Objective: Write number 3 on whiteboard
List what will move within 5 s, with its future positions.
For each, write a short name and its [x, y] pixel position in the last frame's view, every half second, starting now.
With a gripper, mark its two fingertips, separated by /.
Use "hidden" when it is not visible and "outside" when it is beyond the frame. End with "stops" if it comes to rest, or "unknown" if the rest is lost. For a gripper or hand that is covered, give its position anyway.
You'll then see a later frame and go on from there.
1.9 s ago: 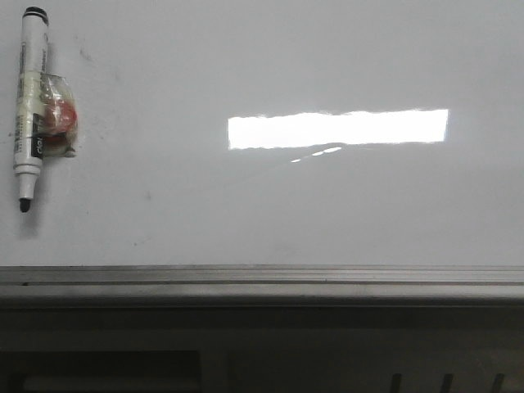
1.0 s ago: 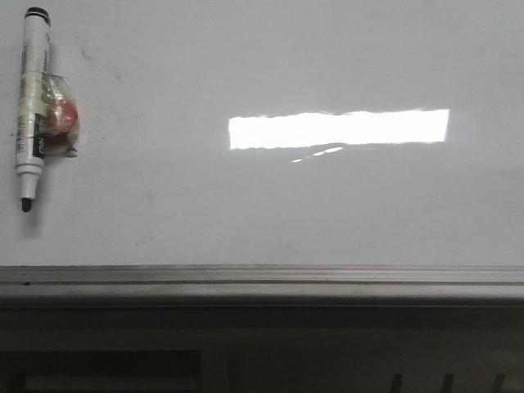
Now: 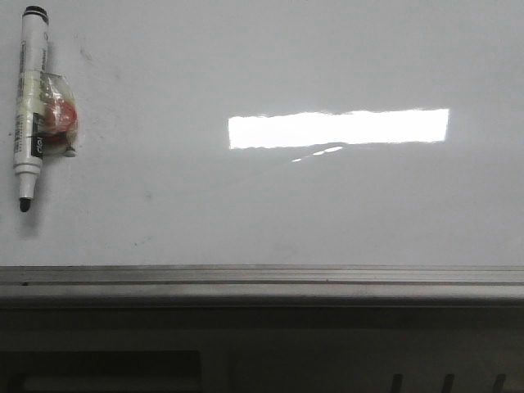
white marker with taped red magnet: [37, 108] [37, 108] [37, 108] [37, 108] [37, 108] [38, 108] [42, 107] [65, 94] [119, 81] [137, 90] [133, 95]
left gripper: outside outside outside outside outside [51, 160]/[15, 157] [48, 170]/[13, 165] [59, 167]/[28, 152] [94, 163]/[69, 129] [107, 173]/[85, 131] [105, 180]/[84, 138]
right gripper: outside outside outside outside outside outside outside outside [364, 67]/[419, 61] [159, 59]/[239, 49] [133, 59]/[217, 49]

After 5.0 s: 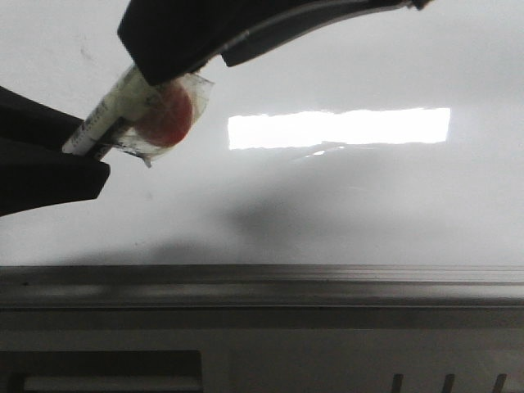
white marker with taped red magnet: [133, 95] [128, 99] [190, 0] [225, 0] [227, 0] [246, 23] [265, 47] [230, 46] [167, 35] [130, 34] [90, 45]
left gripper: [105, 180]/[84, 138] [103, 184]/[82, 140] [56, 101]/[27, 46] [38, 60]/[0, 23] [38, 59]/[0, 22] [37, 58]/[0, 21] [37, 57]/[0, 21] [46, 69]/[11, 26] [64, 92]/[33, 42] [93, 123]/[74, 87] [109, 156]/[95, 133]
right gripper: [133, 59]/[217, 49] [142, 54]/[183, 54] outside outside outside [267, 0]/[292, 0] [273, 7]/[298, 8] [238, 7]/[265, 7] [187, 0]/[215, 0] outside outside

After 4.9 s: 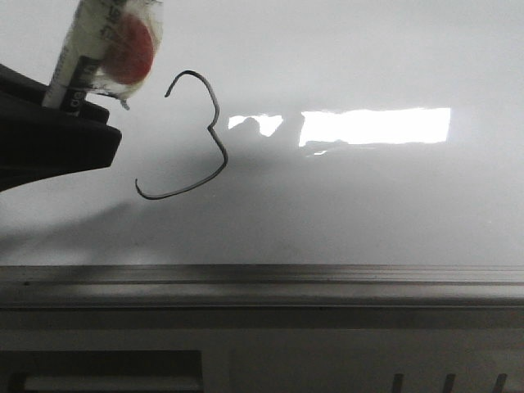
white marker with taped red magnet: [100, 34] [51, 89] [40, 104] [62, 100] [72, 100] stops
left gripper: [116, 147]/[106, 123] [80, 190]/[51, 174] [80, 191]/[23, 126] [104, 160]/[45, 140] [48, 150]/[25, 175] outside outside outside outside outside outside

